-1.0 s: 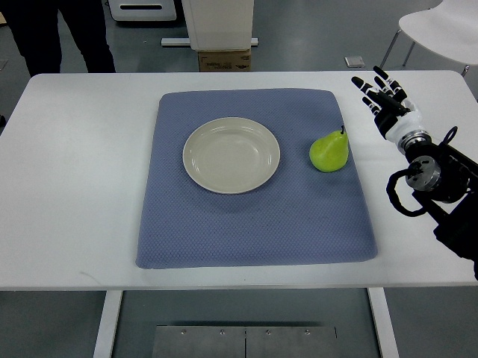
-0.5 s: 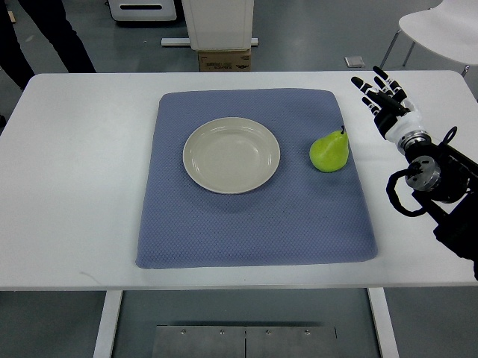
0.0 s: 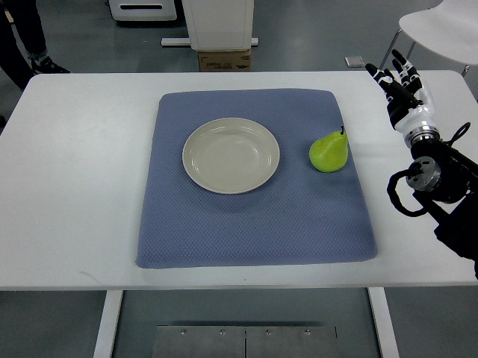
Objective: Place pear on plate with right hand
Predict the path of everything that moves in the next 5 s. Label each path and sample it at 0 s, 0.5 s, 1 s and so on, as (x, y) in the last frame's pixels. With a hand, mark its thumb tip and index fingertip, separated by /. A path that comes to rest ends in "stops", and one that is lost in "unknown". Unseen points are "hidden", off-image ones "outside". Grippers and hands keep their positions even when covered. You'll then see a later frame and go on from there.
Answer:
green pear: (329, 152) (329, 152) (329, 152) (329, 152) (329, 152) (329, 152) (329, 152) (329, 150) (327, 146) (337, 126) (310, 118)
black and white robot hand: (367, 66)/(394, 51) (377, 42)/(409, 24) (360, 81)/(379, 51) (343, 120)/(349, 78) (340, 146)/(342, 101) (335, 160)/(334, 116) (330, 167)/(326, 125) (323, 170)/(317, 130) (321, 164)/(317, 129) (331, 144)/(328, 109) (303, 137)/(300, 101)

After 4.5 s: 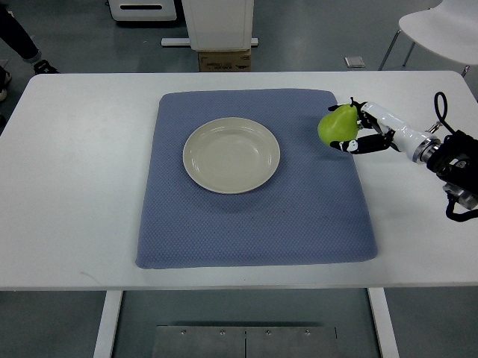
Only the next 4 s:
green pear: (338, 126) (311, 118) (283, 111) (255, 120) (240, 136) (241, 141) stops
black and white robot hand: (332, 145)/(329, 109) (304, 138)/(301, 101) (277, 130)/(272, 93) (249, 139)/(243, 102) (237, 155)/(230, 117) (241, 151)/(235, 107) (263, 125)/(266, 79) (311, 102)/(325, 69) (335, 97)/(355, 77)

